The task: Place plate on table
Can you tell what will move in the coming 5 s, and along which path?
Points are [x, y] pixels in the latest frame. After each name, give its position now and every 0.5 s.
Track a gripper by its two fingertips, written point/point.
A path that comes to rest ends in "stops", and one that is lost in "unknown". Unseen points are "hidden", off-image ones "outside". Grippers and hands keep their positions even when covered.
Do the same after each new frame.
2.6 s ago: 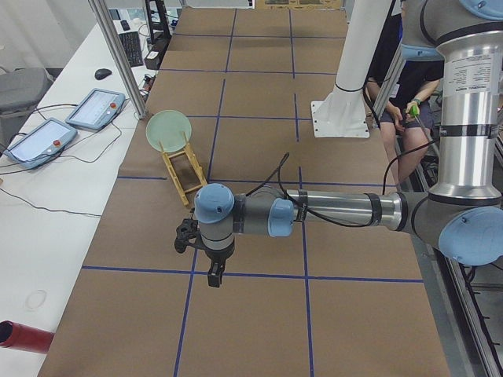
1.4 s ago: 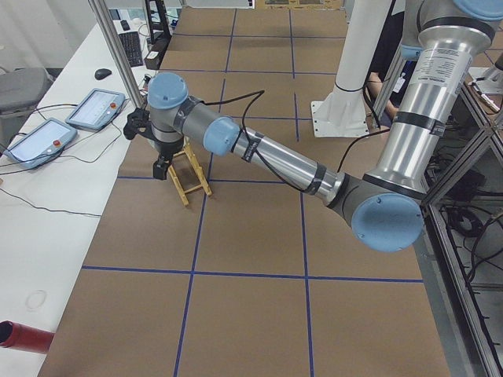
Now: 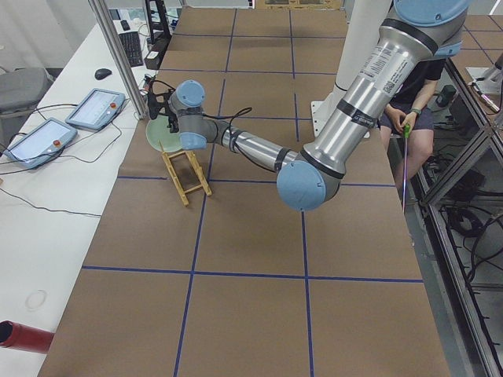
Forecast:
pale green plate: [169, 131] [169, 131] [169, 131] [169, 131] [170, 131] [171, 130] [167, 122] [162, 112] [177, 95] [200, 104] [225, 119]
black robot gripper: [172, 132]/[174, 130] [176, 130]/[178, 128] [177, 128]/[180, 126] [178, 127]/[181, 125] [178, 125]/[180, 123] [178, 123]/[180, 121] [172, 111]/[174, 109] [164, 98]/[167, 95] [177, 77]/[180, 75] [202, 87]/[204, 85] [228, 103]/[230, 102]

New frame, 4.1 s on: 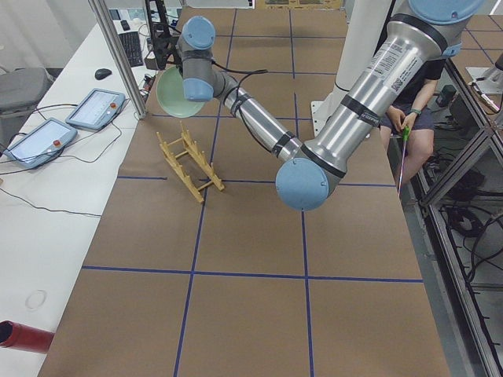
pale green plate: [180, 92] [204, 107] [229, 122] [248, 134] [250, 141] stops
green-handled reacher stick: [403, 163] [403, 163] [404, 163] [404, 163] [404, 163] [404, 163] [404, 163] [404, 163] [406, 157] [413, 130] [420, 104]
black robot gripper: [180, 73]/[182, 71] [207, 90]/[209, 88] [233, 106]/[235, 105] [253, 120]/[255, 119] [257, 127]/[258, 124] [241, 133]/[242, 130] [214, 139]/[217, 137] [188, 145]/[191, 143] [181, 227]/[184, 224] [189, 285]/[191, 281] [200, 298]/[202, 294]

